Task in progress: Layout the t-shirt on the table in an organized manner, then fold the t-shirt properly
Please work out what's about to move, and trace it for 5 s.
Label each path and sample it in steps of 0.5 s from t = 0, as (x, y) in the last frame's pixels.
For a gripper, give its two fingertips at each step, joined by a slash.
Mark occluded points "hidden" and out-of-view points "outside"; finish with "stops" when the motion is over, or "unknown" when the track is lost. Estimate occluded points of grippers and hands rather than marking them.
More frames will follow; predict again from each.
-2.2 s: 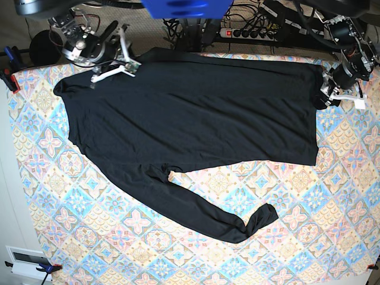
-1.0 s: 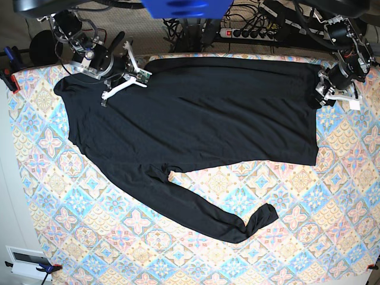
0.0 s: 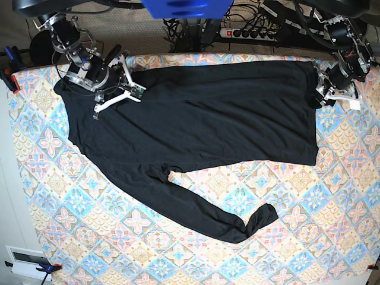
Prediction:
robot's left gripper: (316, 100)/(311, 108) (317, 99)/(311, 107) (320, 99)/(314, 107) (322, 112)/(316, 120) (327, 132)/(321, 140) (334, 155)/(327, 165) (308, 157)/(300, 163) (300, 166)/(299, 166) (311, 161)/(310, 161) (308, 157)/(308, 157) (308, 156)/(307, 157)
robot's right gripper: (127, 91)/(122, 101) (138, 87)/(134, 95) (142, 104)/(139, 110) (137, 110)/(132, 115) (147, 90)/(143, 95) (145, 112)/(141, 117) (145, 113)/(140, 118) (121, 135)/(116, 139) (102, 169)/(96, 172) (95, 171)/(85, 173) (108, 159)/(99, 162)

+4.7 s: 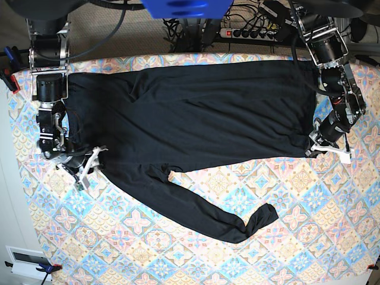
black long-sleeved t-shirt: (186, 125) (186, 125) (186, 125) (187, 124) (185, 120) (178, 113) stops
robot's left gripper: (308, 156)/(308, 157) (308, 156)/(307, 156) (308, 159)/(308, 160) (320, 160)/(319, 161) (328, 141)/(328, 142) (323, 117)/(323, 117) (312, 104)/(312, 105) (317, 96)/(314, 98) (339, 115)/(335, 121) (341, 127)/(337, 132) (341, 126)/(337, 132)
robot's right gripper: (103, 163)/(93, 166) (105, 160)/(100, 162) (99, 175)/(99, 175) (86, 168)/(86, 168) (78, 143)/(78, 143) (65, 123)/(65, 123) (64, 116)/(64, 116) (65, 111)/(64, 112) (77, 139)/(68, 145) (127, 156)/(118, 163) (133, 160)/(123, 167)

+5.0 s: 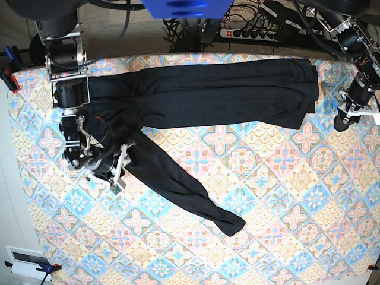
black long-sleeved t-shirt: (178, 110) (178, 110) (179, 110) (181, 108) (182, 107) (184, 105) stops
robot's left gripper: (341, 126)/(337, 132) (341, 126)/(337, 132) (340, 125)/(337, 131) (339, 126)/(335, 132) (326, 130)/(322, 135) (288, 157)/(282, 160) (234, 177)/(227, 180) (194, 165)/(186, 166) (193, 169)/(193, 169) (213, 165)/(213, 165) (206, 162)/(194, 168)
robot's right gripper: (133, 160)/(123, 167) (133, 160)/(123, 167) (132, 155)/(132, 156) (147, 139)/(147, 139) (162, 89)/(162, 89) (162, 98)/(158, 104) (163, 97)/(155, 109) (158, 104)/(150, 115) (155, 106)/(147, 117) (155, 107)/(147, 118) (155, 112)/(147, 123)

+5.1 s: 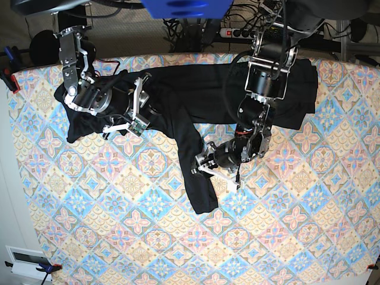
black long-sleeved t-shirt: (185, 105) (184, 104) (185, 103) (187, 102) (186, 98) stops
robot's left gripper: (204, 164)/(191, 169) (187, 164)/(174, 169) (185, 169)/(184, 169) (213, 156)/(212, 156) (257, 124)/(256, 124) (260, 89)/(259, 89) (280, 98)/(268, 104) (276, 115)/(267, 123) (256, 119)/(255, 119) (294, 113)/(294, 113) (309, 104)/(308, 105)

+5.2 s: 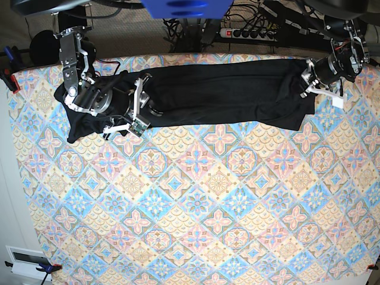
black long-sleeved t-shirt: (186, 97) (186, 97) (185, 97) (185, 97) (196, 100) (213, 105) (197, 103) (192, 102) stops
robot's left gripper: (297, 93)/(293, 96) (326, 90)/(320, 101) (308, 89)/(297, 96) (288, 91)/(286, 92) (328, 120)/(327, 121) (328, 134)/(326, 135) (257, 121)/(256, 121) (233, 116)/(229, 117) (282, 132)/(271, 136) (279, 120)/(266, 123) (254, 124)/(254, 124)

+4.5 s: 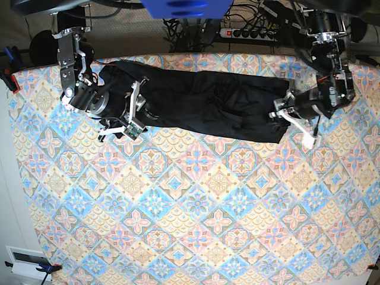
robot's left gripper: (279, 120)/(266, 123) (254, 124)/(254, 124) (223, 123)/(223, 123) (225, 111)/(215, 110) (251, 97)/(235, 96) (217, 87)/(210, 85) (222, 83)/(222, 83) (264, 112)/(263, 112) (267, 92)/(266, 92) (258, 84)/(257, 84) (258, 84)/(257, 84)
robot's right gripper: (152, 115)/(143, 126) (152, 115)/(143, 126) (148, 117)/(139, 128) (148, 117)/(139, 128) (148, 117)/(139, 127) (149, 117)/(140, 128) (148, 126)/(139, 137) (167, 113)/(159, 125) (211, 121)/(203, 131) (233, 119)/(226, 130) (229, 121)/(223, 130)

